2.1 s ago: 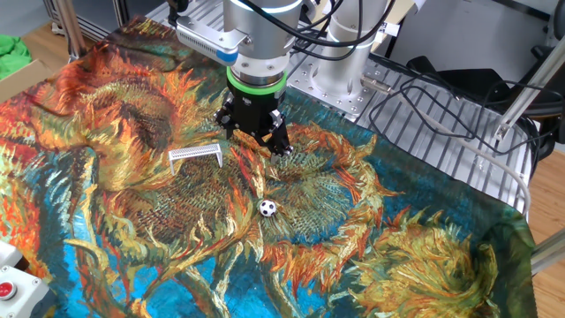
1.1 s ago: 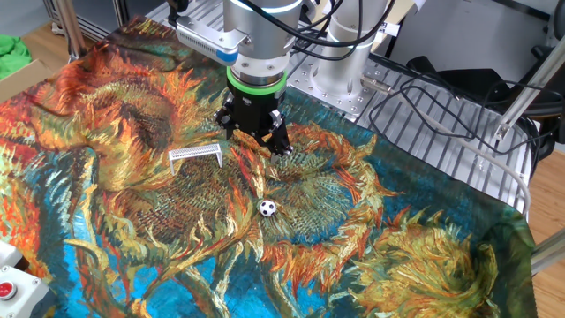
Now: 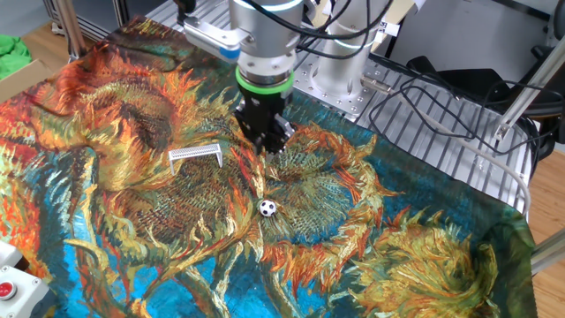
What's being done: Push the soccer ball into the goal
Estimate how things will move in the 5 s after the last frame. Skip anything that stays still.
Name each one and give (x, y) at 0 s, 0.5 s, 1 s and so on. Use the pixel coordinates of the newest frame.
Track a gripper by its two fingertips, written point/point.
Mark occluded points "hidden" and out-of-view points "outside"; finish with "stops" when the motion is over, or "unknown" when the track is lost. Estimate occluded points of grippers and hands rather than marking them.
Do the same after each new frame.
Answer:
gripper: (270, 158)/(256, 151) (276, 168)/(276, 168) (284, 182)/(284, 182) (287, 195)/(287, 195) (286, 206)/(286, 206) (285, 211)/(285, 211) (285, 210)/(285, 210) (286, 210)/(286, 210) (286, 208)/(286, 208) (286, 210)/(286, 210) (286, 214)/(286, 214)

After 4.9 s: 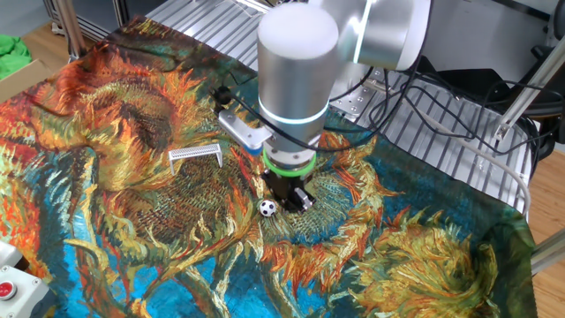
small black and white soccer ball: (267, 208) (267, 208) (267, 208) (267, 208) (267, 208) (265, 207) (262, 206) (255, 202) (252, 201) (245, 194) (245, 194)
gripper: (287, 212)/(287, 212) (286, 220)/(286, 220) (286, 221)/(286, 221) (284, 217)/(284, 217) (283, 217)/(283, 217) (282, 211)/(282, 211) (277, 211)/(277, 211) (268, 211)/(268, 211) (262, 209)/(262, 209) (256, 207)/(256, 207) (263, 199)/(263, 199)

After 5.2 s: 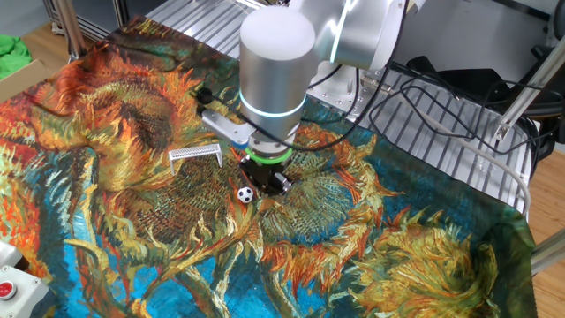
small black and white soccer ball: (245, 194) (245, 194) (241, 199) (238, 204) (235, 208) stops
gripper: (264, 194)/(264, 194) (262, 189)/(262, 189) (252, 194)/(252, 194) (244, 198)/(244, 198) (241, 199)/(241, 199) (244, 199)/(244, 199) (254, 204)/(254, 204) (250, 217)/(250, 217) (252, 223)/(252, 223) (248, 223)/(248, 223) (240, 218)/(240, 218)

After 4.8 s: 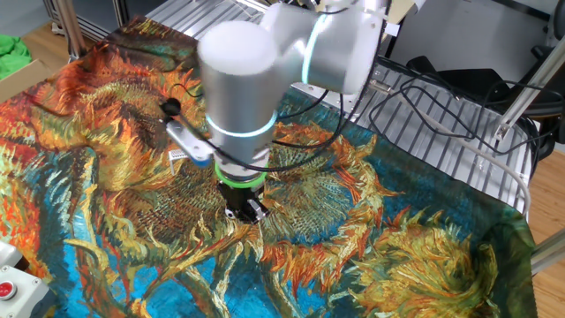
small black and white soccer ball: (233, 210) hidden hidden hidden hidden (240, 201) (240, 201) (235, 195) hidden hidden hidden
gripper: (242, 222)/(242, 222) (237, 217)/(237, 217) (238, 217)/(238, 217) (243, 218)/(243, 218) (253, 216)/(253, 216) (258, 213)/(258, 213) (254, 212)/(254, 212) (236, 198)/(236, 198) (239, 199)/(239, 199) (237, 199)/(237, 199) (229, 190)/(229, 190)

